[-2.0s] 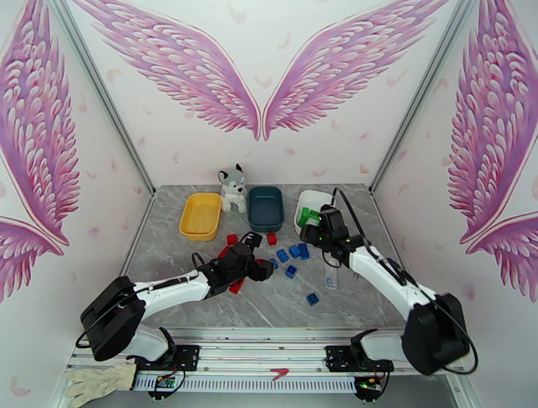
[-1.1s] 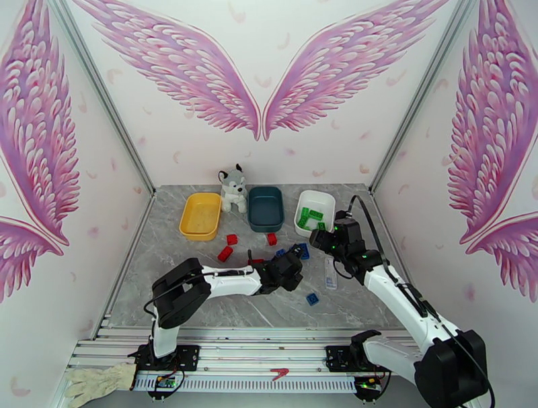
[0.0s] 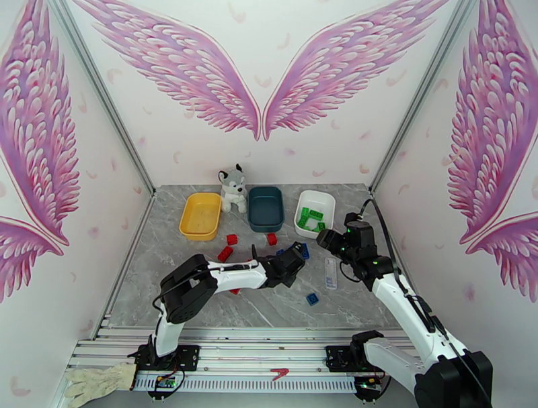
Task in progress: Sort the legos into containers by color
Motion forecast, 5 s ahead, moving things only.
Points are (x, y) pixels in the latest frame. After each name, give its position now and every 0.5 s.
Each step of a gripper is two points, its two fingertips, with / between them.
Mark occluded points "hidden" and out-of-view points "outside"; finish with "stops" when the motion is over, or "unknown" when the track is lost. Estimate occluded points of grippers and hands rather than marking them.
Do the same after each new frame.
left gripper: (290, 266)/(296, 275) (270, 217)/(277, 222) (271, 207)/(281, 212) (273, 233)/(281, 241) (274, 255)/(282, 265) (276, 257)/(284, 268) (277, 260)/(285, 270) (278, 262)/(285, 269) (273, 257)/(279, 264) (267, 226)/(274, 233) (266, 214)/(274, 220)
right gripper: (318, 239)/(324, 228) (307, 241)/(312, 230) (299, 245)/(304, 234) stops

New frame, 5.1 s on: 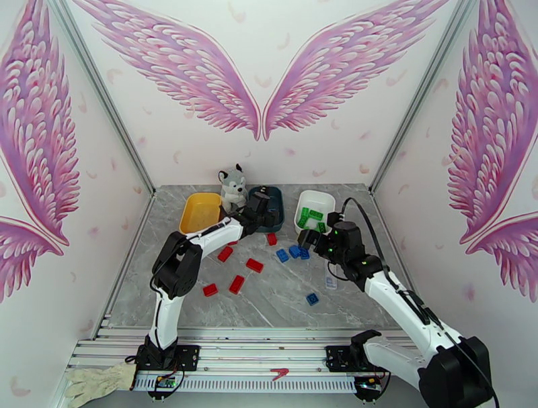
dark blue square lego: (312, 299) (312, 299) (312, 299) (312, 299) (312, 299) hidden hidden (282, 251) hidden hidden hidden
left gripper: (266, 212)/(275, 219) (278, 237)/(286, 245) (286, 277)/(294, 286) (298, 289)/(306, 301) (309, 298)/(316, 311) (314, 296)/(320, 306) (295, 271)/(302, 281) (277, 240)/(285, 248) (264, 206)/(272, 212) (268, 213)/(278, 219) (279, 232)/(288, 240)
right gripper: (298, 241)/(303, 230) (303, 245)/(308, 234) (305, 246)/(310, 236) (308, 245)/(313, 234) (310, 243)/(316, 233) (312, 243)/(317, 233) (307, 244)/(312, 234) (297, 248)/(302, 237) (289, 251)/(294, 239) stops

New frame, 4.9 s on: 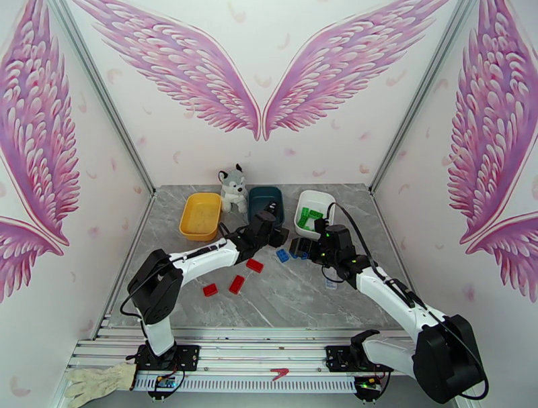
blue rectangular lego: (282, 255) (282, 255) (282, 255) hidden hidden hidden hidden hidden hidden hidden (260, 208)
left gripper: (281, 227)/(289, 234) (274, 254)/(282, 263) (281, 251)/(291, 260) (284, 249)/(294, 259) (285, 250)/(293, 259) (285, 251)/(293, 259) (284, 251)/(291, 259) (274, 246)/(281, 253) (274, 248)/(282, 255) (278, 251)/(286, 260) (281, 255)/(289, 264)
right gripper: (289, 251)/(294, 239) (289, 251)/(294, 239) (289, 251)/(294, 239) (289, 251)/(294, 239) (289, 251)/(294, 239) (290, 251)/(295, 239) (290, 251)/(295, 238) (292, 249)/(297, 237) (295, 248)/(300, 236) (299, 246)/(303, 235) (302, 245)/(307, 234)

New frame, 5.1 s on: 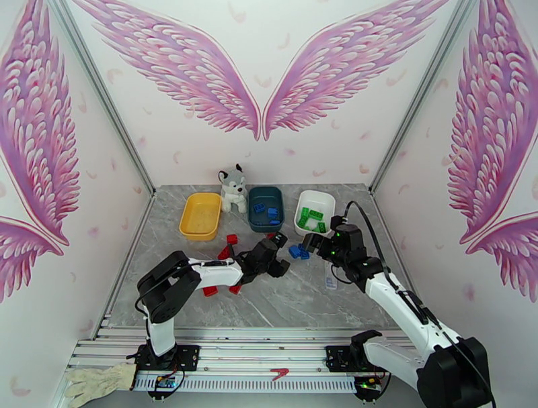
blue rectangular lego: (294, 251) (295, 251) (296, 250) (290, 249) (282, 241) (274, 230) (266, 219) stops
left gripper: (282, 255)/(290, 265) (289, 252)/(299, 263) (292, 248)/(300, 258) (287, 247)/(294, 255) (285, 245)/(293, 253) (286, 243)/(294, 251) (288, 241)/(296, 249) (304, 246)/(314, 255) (303, 247)/(313, 258) (299, 250)/(306, 259) (283, 245)/(289, 252)
right gripper: (303, 245)/(308, 234) (303, 245)/(308, 234) (305, 245)/(309, 234) (305, 245)/(309, 234) (306, 246)/(311, 235) (309, 246)/(315, 235) (312, 247)/(318, 236) (321, 245)/(328, 235) (323, 245)/(330, 234) (323, 245)/(330, 234) (319, 246)/(326, 235)

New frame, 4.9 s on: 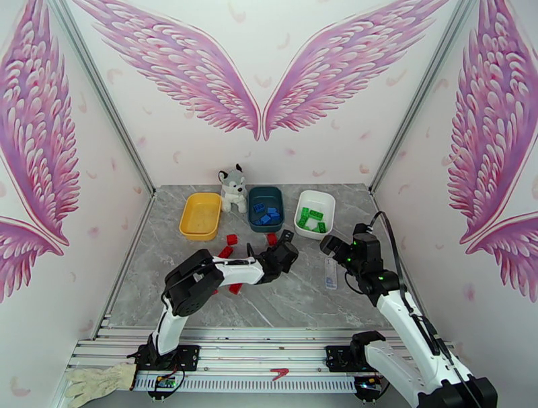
small red lego: (272, 238) (272, 238) hidden hidden hidden hidden hidden hidden hidden hidden (208, 226)
left gripper: (286, 252)/(293, 259) (270, 216)/(277, 222) (269, 220)/(277, 225) (272, 233)/(281, 238) (272, 240)/(281, 246) (274, 238)/(283, 243) (276, 236)/(285, 240) (261, 245)/(269, 250) (240, 233)/(249, 237) (220, 221)/(229, 224) (224, 223)/(234, 226)
right gripper: (320, 246)/(327, 235) (315, 245)/(321, 234) (308, 247)/(314, 236) (301, 249)/(306, 238) (297, 249)/(303, 238) (297, 249)/(302, 238) (297, 249)/(302, 238) (288, 253)/(292, 241) (274, 260)/(276, 248) (260, 267)/(260, 256) (256, 270)/(255, 259)

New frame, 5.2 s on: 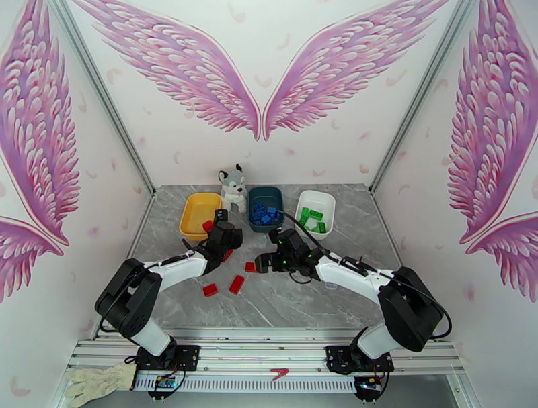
long red lego: (225, 254) hidden hidden hidden (225, 254) (225, 254) (225, 254) (225, 254) (225, 254) hidden (214, 228)
left gripper: (233, 228)/(242, 231) (234, 234)/(245, 238) (234, 238)/(243, 241) (229, 227)/(237, 230) (221, 218)/(230, 220) (206, 211)/(215, 213) (213, 226)/(223, 229) (221, 241)/(231, 244) (227, 253)/(238, 256) (228, 253)/(238, 256) (219, 241)/(228, 243)
right gripper: (256, 270)/(256, 259) (263, 264)/(262, 250) (268, 262)/(267, 249) (269, 263)/(268, 249) (268, 265)/(267, 251) (261, 270)/(260, 257) stops

